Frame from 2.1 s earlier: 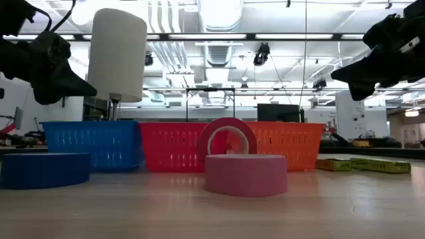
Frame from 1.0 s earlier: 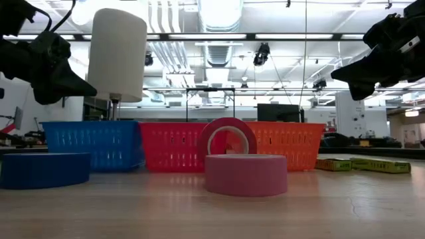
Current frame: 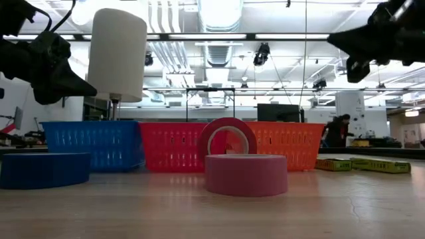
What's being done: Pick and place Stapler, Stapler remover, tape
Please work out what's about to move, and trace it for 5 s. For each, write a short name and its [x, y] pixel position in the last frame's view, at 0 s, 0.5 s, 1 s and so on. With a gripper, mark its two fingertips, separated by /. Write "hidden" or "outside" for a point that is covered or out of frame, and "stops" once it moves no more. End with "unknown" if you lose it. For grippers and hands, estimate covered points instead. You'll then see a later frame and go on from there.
robot's right gripper: [327, 38]/[327, 38] [321, 44]/[321, 45] [294, 39]/[294, 39] [303, 80]/[303, 80] [305, 110]/[313, 116] [321, 147]/[319, 146] [314, 155]/[314, 151] [314, 169]/[313, 163] [309, 163]/[309, 159] [293, 120]/[298, 124] [237, 64]/[242, 80]

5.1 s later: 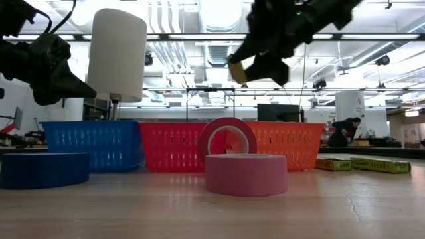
long yellow-green box: [381, 165] [381, 165] [381, 165] [381, 165] [381, 165] [381, 165] [381, 165] [381, 165] [381, 165] [380, 165] [360, 145]
robot's right gripper: [230, 63]/[235, 79] [193, 87]/[199, 97] [201, 132]/[202, 133] [205, 132]/[206, 133] [261, 93]/[251, 100] [365, 93]/[333, 105] [400, 131]/[347, 133] [411, 157]/[354, 154] [416, 170]/[357, 164] [394, 170]/[355, 164] [388, 163]/[355, 160]

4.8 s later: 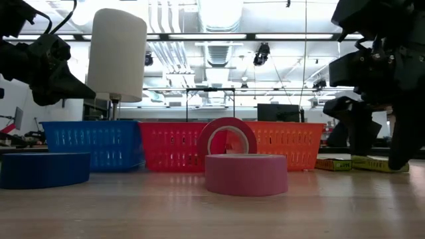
long yellow-green box: [380, 164] [331, 116] [282, 68] [218, 91] [201, 122] hidden hidden hidden hidden hidden hidden
robot's right gripper: [392, 169]/[358, 165] [383, 133]/[351, 134] [283, 63]/[269, 71] [203, 89]/[198, 90] [207, 141]/[196, 136] [207, 140]/[193, 134] [210, 127]/[196, 122] [261, 86]/[246, 90] [329, 107]/[306, 111] [342, 155]/[315, 151] [349, 173]/[319, 167]

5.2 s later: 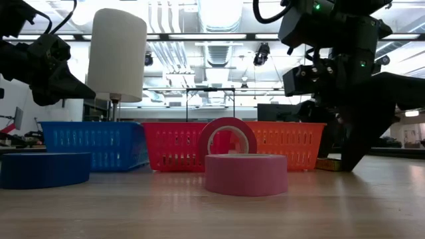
yellow-green box with orange side: [331, 164] [332, 151] [320, 97] [254, 101] [203, 110] hidden hidden hidden hidden hidden hidden
robot's right gripper: [343, 171]/[318, 166] [350, 162]/[328, 159] [332, 98]/[312, 105] [226, 70]/[219, 74] [208, 118]/[201, 117] [207, 129]/[200, 126] [207, 128]/[200, 126] [199, 86]/[201, 89] [209, 53]/[209, 54] [216, 59]/[216, 59] [203, 43]/[203, 43]

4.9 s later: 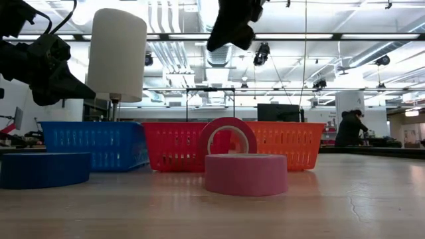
red tape roll: [227, 147] [227, 147] [227, 147] [227, 147] [227, 147] [227, 147] [235, 147] [238, 145] [235, 141] [232, 136] [229, 113]
robot's right gripper: [209, 48]/[209, 48] [201, 7]/[201, 12] [229, 42]/[222, 63] [228, 89]/[222, 105] [229, 105]/[225, 114] [224, 108]/[219, 116] [215, 110]/[211, 119] [215, 102]/[211, 111] [251, 133]/[243, 135] [252, 131]/[248, 132] [234, 87]/[232, 92]

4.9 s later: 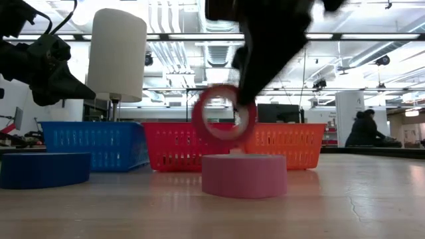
red tape roll: [224, 116] [248, 100] [261, 129] [262, 134] hidden hidden hidden hidden hidden hidden hidden
pink tape roll: [244, 176] [244, 176] [244, 176] [244, 176] [244, 176] [244, 176] [244, 176] [248, 178] [254, 158] [261, 103] [259, 103]
robot's right gripper: [241, 106]/[238, 110] [259, 93]/[258, 93] [270, 122]/[267, 121] [267, 129]/[264, 128] [264, 113]/[260, 113] [247, 31]/[244, 51] [278, 62]/[264, 84] [271, 178]/[251, 177] [278, 134]/[276, 135] [284, 62]/[281, 67] [252, 93]/[251, 93]

